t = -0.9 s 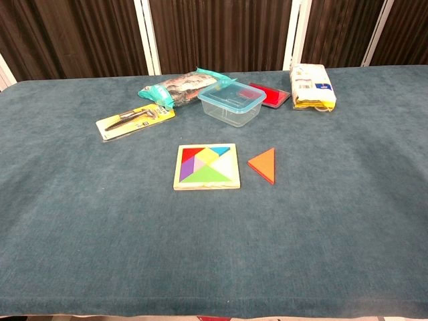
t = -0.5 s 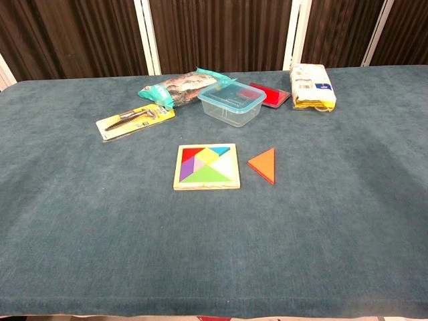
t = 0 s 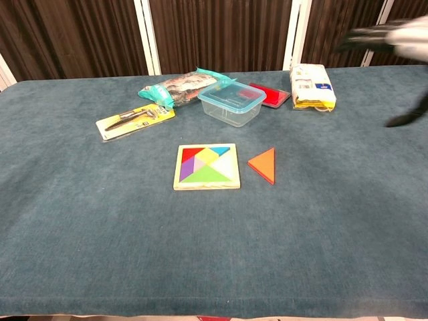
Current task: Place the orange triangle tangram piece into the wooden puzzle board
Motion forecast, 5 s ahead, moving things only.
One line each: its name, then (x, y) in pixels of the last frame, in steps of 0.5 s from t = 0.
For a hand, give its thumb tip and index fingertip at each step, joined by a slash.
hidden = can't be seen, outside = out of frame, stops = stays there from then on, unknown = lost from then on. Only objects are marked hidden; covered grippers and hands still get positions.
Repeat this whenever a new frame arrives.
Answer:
orange triangle tangram piece: (265, 165) (265, 165) (265, 165) (265, 165) (266, 166) (269, 168) (259, 133) (225, 136) (224, 149) (222, 157) (223, 159)
five-fingered robot hand: (387, 124)/(336, 49) (316, 142)/(270, 97) (298, 163)/(261, 134) (285, 169)/(256, 146) (279, 172)/(256, 155) (279, 173)/(261, 159) (269, 140)/(253, 123) (234, 141)/(221, 125) (234, 152)/(219, 136) (233, 159)/(217, 143) (233, 160)/(217, 145)

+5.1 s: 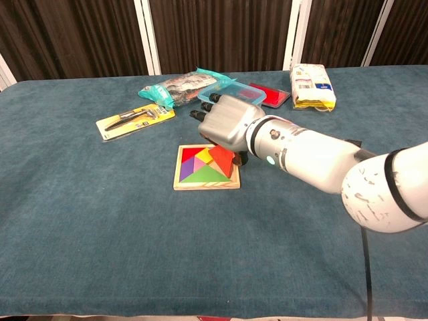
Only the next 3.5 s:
five-fingered robot hand: (233, 160)/(217, 145) (234, 161)/(215, 145) (233, 152)/(217, 139) (234, 159)/(219, 146) (234, 162)/(218, 149) (231, 163)/(215, 150) (312, 124)/(274, 64) outside

